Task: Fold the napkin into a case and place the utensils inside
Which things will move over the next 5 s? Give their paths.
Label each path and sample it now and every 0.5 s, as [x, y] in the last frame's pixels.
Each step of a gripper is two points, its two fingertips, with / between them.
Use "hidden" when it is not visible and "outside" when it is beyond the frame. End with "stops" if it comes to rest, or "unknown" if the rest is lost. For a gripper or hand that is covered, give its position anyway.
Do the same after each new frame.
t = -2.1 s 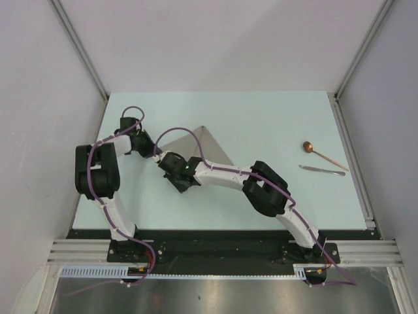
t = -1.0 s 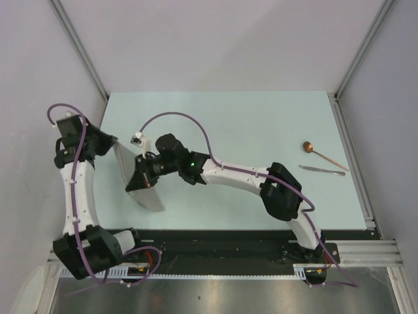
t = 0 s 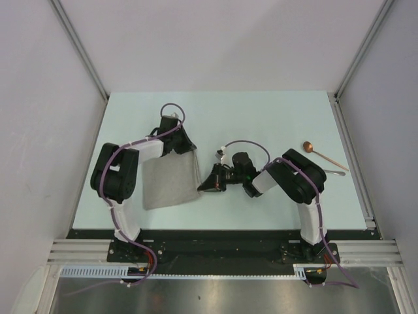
grey napkin: [170, 179] [181, 173] [184, 173] [184, 173] [184, 173] [185, 173] [186, 173] [186, 173] [186, 174] stops
robot's left gripper: [195, 147]/[195, 147] [204, 143]/[206, 142] [198, 130]/[209, 126] [207, 136]/[216, 135] [204, 141]/[210, 141] [203, 142]/[209, 142] [203, 142]/[208, 142] [204, 140]/[209, 140] [202, 139]/[208, 139] [197, 139]/[204, 139] [168, 153]/[176, 150]
robot's right gripper: [198, 190]/[198, 190] [210, 192]/[213, 193] [217, 186]/[227, 186] [217, 186]/[222, 186] [217, 190]/[219, 190] [220, 189]/[222, 189] [211, 181]/[216, 181] [213, 187]/[214, 187] [215, 187]/[215, 187] [219, 191]/[219, 191] [224, 189]/[229, 188]

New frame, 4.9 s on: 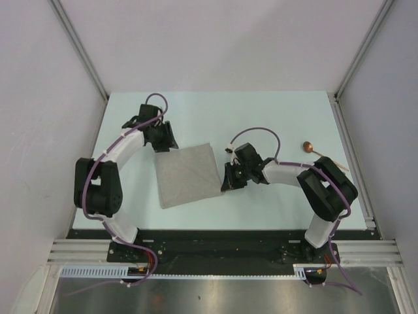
grey napkin: [189, 175] [189, 175] [191, 176] [194, 177] [194, 177] [194, 177] [194, 177] [194, 177] [194, 176] [202, 173] [204, 174]
robot's left gripper: [171, 150]/[178, 147] [156, 160]/[167, 155] [152, 160]/[162, 153] [151, 159]/[162, 153] [118, 148]/[129, 137] [115, 152]/[125, 140] [118, 152]/[127, 140] [118, 153]/[127, 140] [120, 154]/[129, 141] [151, 152]/[161, 142] [170, 162]/[182, 155]
robot's right gripper: [222, 189]/[224, 189] [221, 186]/[229, 184] [217, 188]/[220, 187] [224, 185]/[233, 184] [177, 165]/[191, 160] [162, 186]/[170, 182] [162, 191]/[172, 185] [163, 190]/[172, 185] [171, 185]/[171, 185] [185, 175]/[185, 175] [196, 178]/[196, 178]

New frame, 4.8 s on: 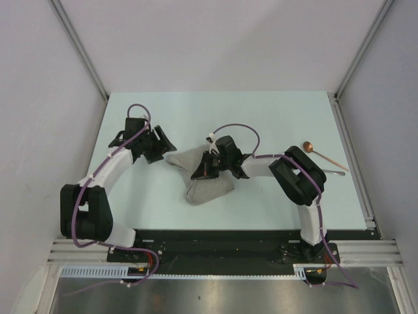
robot's left gripper: [164, 157]/[175, 149] [175, 161]/[185, 155] [180, 160]/[190, 154] [190, 169]/[200, 164] [195, 169]/[204, 164] [196, 169]/[205, 164] [196, 159]/[206, 154] [169, 157]/[174, 155] [168, 168]/[170, 166] [170, 163]/[172, 161] [179, 159]/[181, 157]
robot's right gripper: [192, 178]/[192, 178] [198, 176]/[198, 176] [199, 175]/[199, 175] [201, 176]/[201, 176] [202, 175]/[203, 176] [203, 173]/[209, 172] [205, 190]/[207, 190] [201, 182]/[204, 181] [182, 176]/[182, 176] [185, 171]/[185, 171] [192, 162]/[192, 162]

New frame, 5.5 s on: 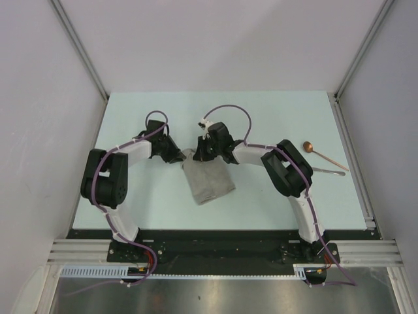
robot's left gripper: [183, 159]/[185, 157] [183, 159]/[189, 155] [185, 148]/[192, 147] [184, 152]/[190, 151] [187, 154]/[191, 153] [191, 153]/[191, 153] [194, 151]/[194, 151] [192, 153]/[192, 153] [191, 153]/[197, 151] [200, 177]/[202, 176] [204, 186]/[205, 186]
robot's right gripper: [194, 158]/[194, 158] [196, 152]/[196, 152] [201, 150]/[204, 150] [198, 151]/[201, 151] [196, 154]/[199, 155] [194, 152]/[198, 152] [195, 151]/[195, 151] [199, 151]/[203, 151] [211, 176]/[219, 176] [208, 190]/[216, 190] [213, 189]/[214, 189]

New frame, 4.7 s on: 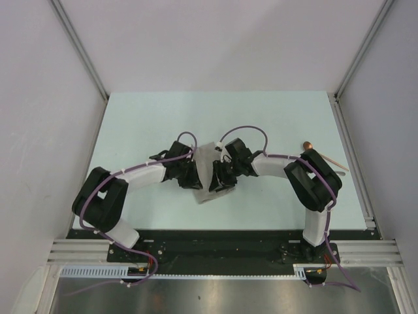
robot's left gripper: [200, 187]/[202, 187] [204, 193]/[205, 193] [204, 197]/[205, 197] [204, 192]/[206, 192] [203, 198]/[205, 197] [190, 163]/[191, 162] [191, 166]/[191, 166] [198, 154]/[207, 151] [222, 165]/[238, 163] [222, 175]/[235, 174] [224, 178]/[229, 177]
robot's right gripper: [210, 190]/[215, 190] [215, 188]/[215, 188] [214, 185]/[218, 185] [209, 191]/[212, 191] [211, 192]/[214, 192] [200, 180]/[204, 179] [196, 196]/[200, 195] [214, 168]/[226, 168] [266, 168]/[282, 176] [268, 167]/[285, 175] [263, 169]/[280, 174]

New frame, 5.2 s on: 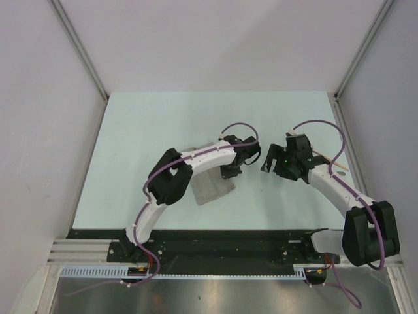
grey napkin: [208, 173] [204, 177] [204, 178] [204, 178] [205, 178] [207, 178] [207, 179] [207, 180] [206, 181] [203, 180] [200, 180]
robot's left gripper: [226, 177]/[226, 177] [221, 181]/[221, 181] [220, 182]/[220, 182] [220, 181]/[220, 181] [221, 181]/[221, 181] [222, 183]/[222, 183] [205, 166]/[211, 164] [191, 176]/[192, 176] [194, 174]/[194, 174] [192, 169]/[194, 169] [190, 164]/[193, 162]
robot's right gripper: [262, 169]/[280, 174] [249, 170]/[265, 175] [224, 158]/[236, 162] [214, 159]/[224, 163] [216, 156]/[220, 158] [215, 156]/[215, 156] [213, 159]/[213, 159] [205, 160]/[205, 160] [200, 165]/[200, 165] [200, 161]/[200, 161] [199, 161]/[199, 161]

